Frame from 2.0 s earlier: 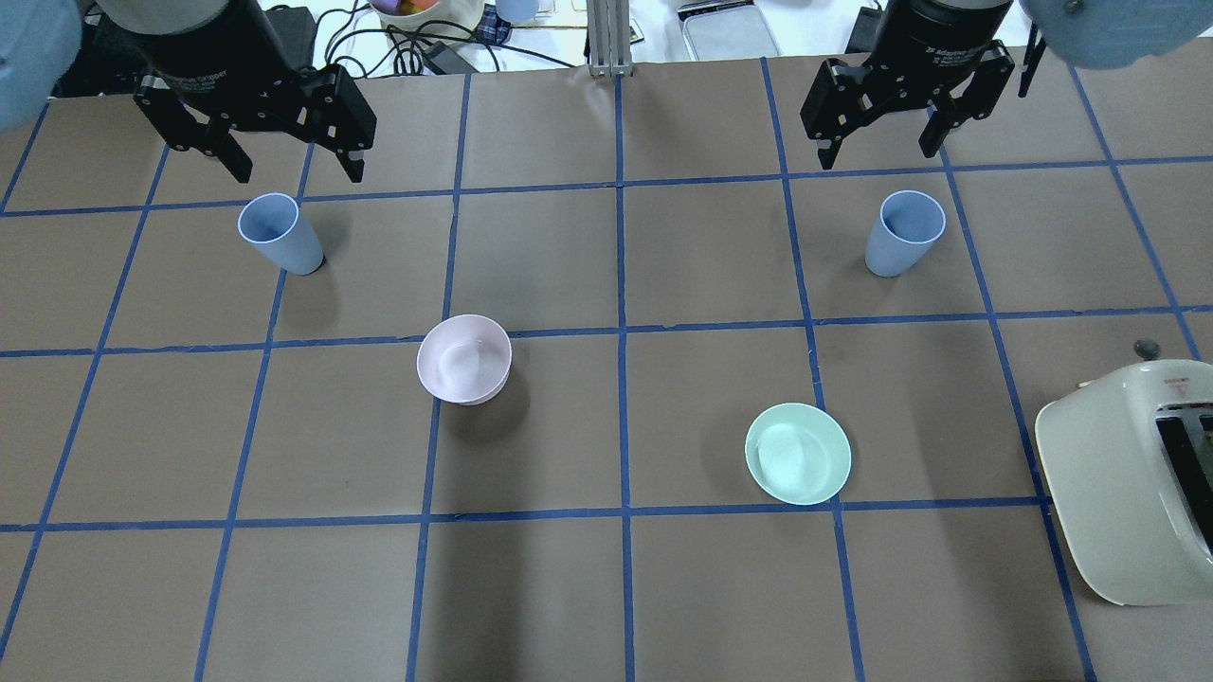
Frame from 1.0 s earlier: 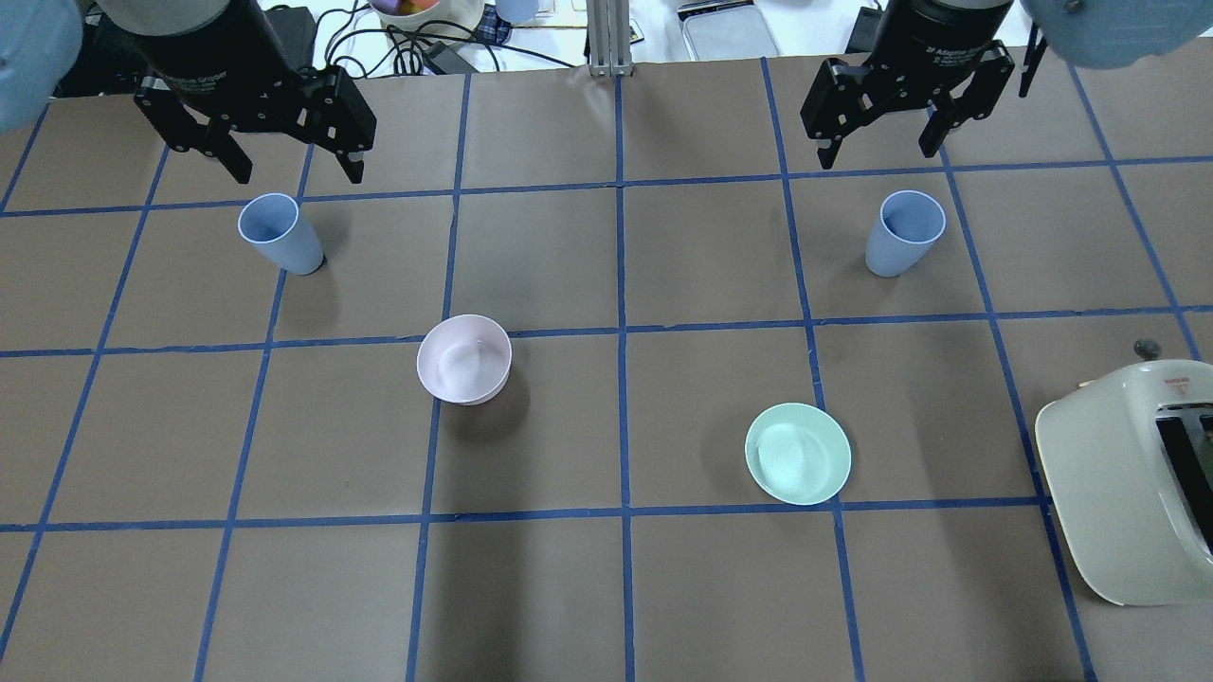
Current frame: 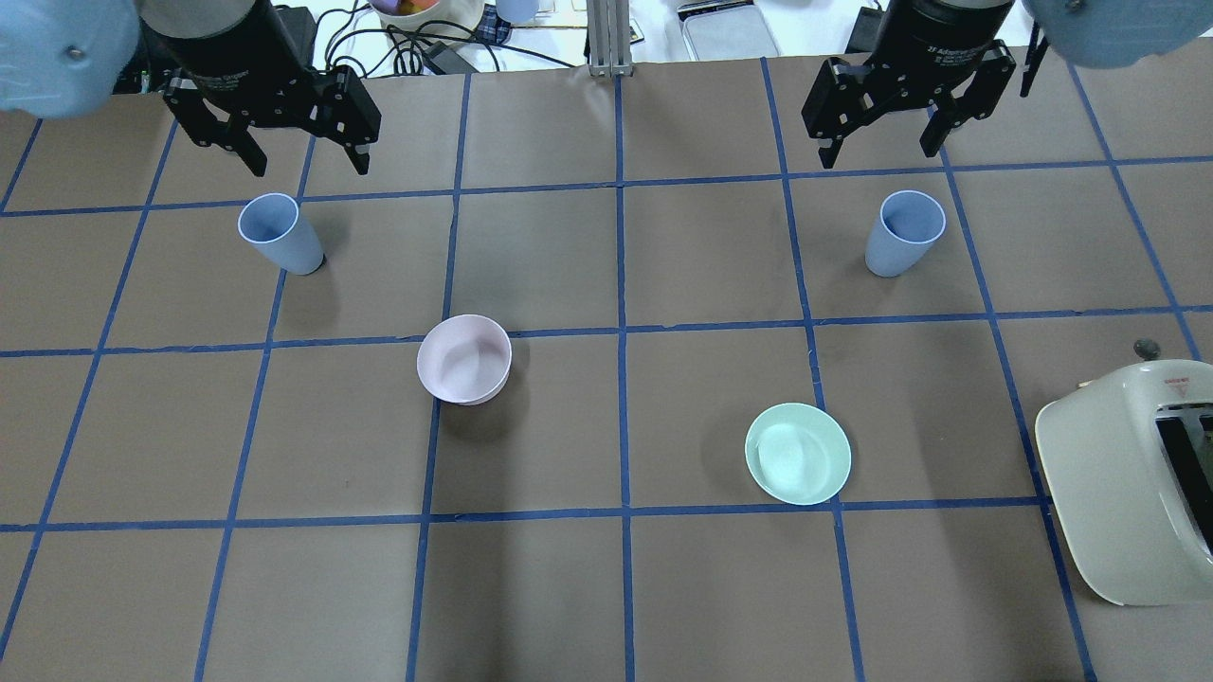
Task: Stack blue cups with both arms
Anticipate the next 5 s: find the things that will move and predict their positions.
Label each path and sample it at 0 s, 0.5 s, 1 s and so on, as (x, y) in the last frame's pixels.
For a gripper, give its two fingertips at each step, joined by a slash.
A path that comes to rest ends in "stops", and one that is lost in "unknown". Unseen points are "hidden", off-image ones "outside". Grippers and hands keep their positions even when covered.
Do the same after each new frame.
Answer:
blue cup: (281, 233) (281, 233) (281, 233) (281, 233) (282, 235) (351, 202) (495, 231) (594, 311) (625, 343) (634, 360) (643, 377)
blue cup: (904, 233) (904, 233) (904, 233) (904, 233) (904, 233) (904, 233) (904, 233) (904, 233) (903, 225) (901, 215) (899, 204)
robot's left gripper: (269, 170)/(362, 167) (277, 196)/(353, 188) (260, 216)/(329, 209) (275, 223)/(319, 219) (300, 221)/(309, 220) (378, 184)/(380, 184) (535, 210)/(537, 210) (636, 291)/(638, 291) (661, 362)/(664, 362) (644, 378)/(668, 377) (612, 345)/(688, 338)
robot's right gripper: (828, 161)/(921, 151) (828, 161)/(921, 151) (828, 161)/(921, 151) (828, 161)/(921, 151) (840, 157)/(933, 145) (916, 153)/(1003, 148) (945, 164)/(1022, 162) (922, 197)/(992, 196) (908, 236)/(968, 236) (925, 237)/(934, 237) (931, 205)/(934, 205)

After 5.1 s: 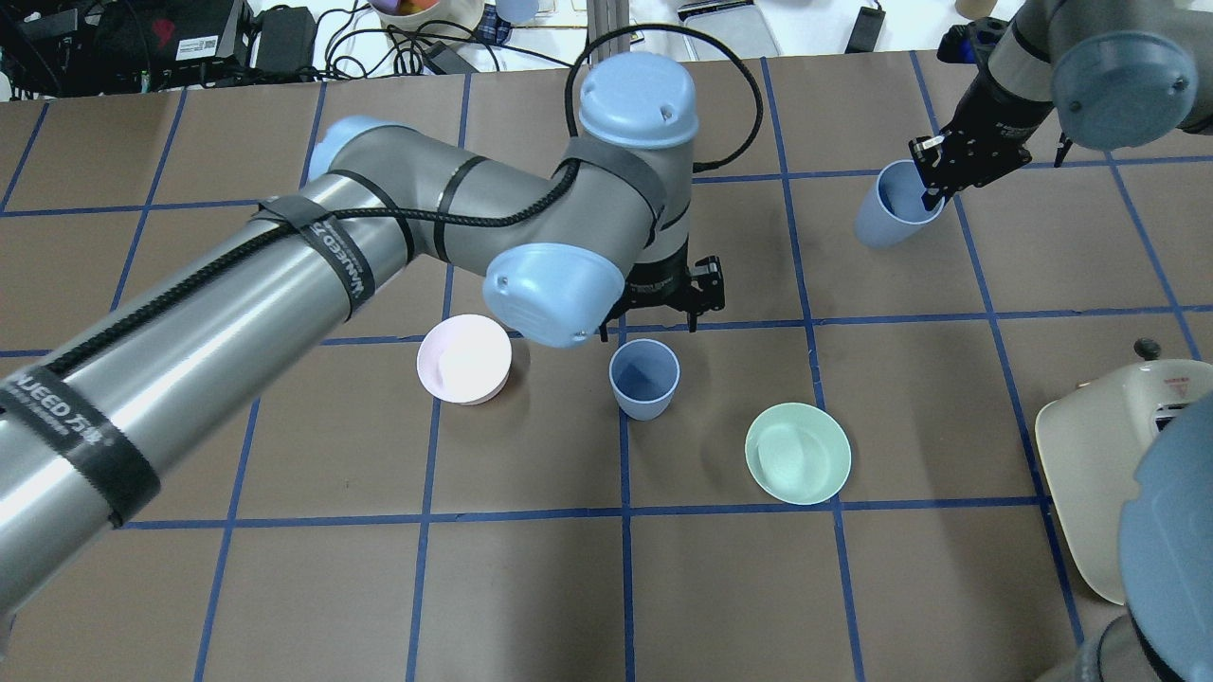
blue cup: (898, 203) (828, 215) (684, 264) (627, 331) (636, 354) (641, 362) stops
robot's left gripper: (607, 333)/(686, 323) (504, 245)/(593, 229) (369, 247)/(466, 229) (296, 226)/(393, 208) (277, 215)/(374, 201) (273, 214)/(371, 202) (271, 216)/(370, 204) (271, 218)/(369, 205) (270, 219)/(369, 206) (270, 222)/(369, 209) (270, 240)/(369, 228)
robot's right gripper: (928, 204)/(932, 204) (867, 212)/(870, 213) (721, 263)/(725, 263) (663, 330)/(667, 330) (671, 351)/(676, 350) (676, 361)/(682, 360) (682, 319)/(726, 320) (793, 202)/(886, 201) (882, 172)/(982, 169) (885, 172)/(987, 169) (874, 170)/(976, 166)

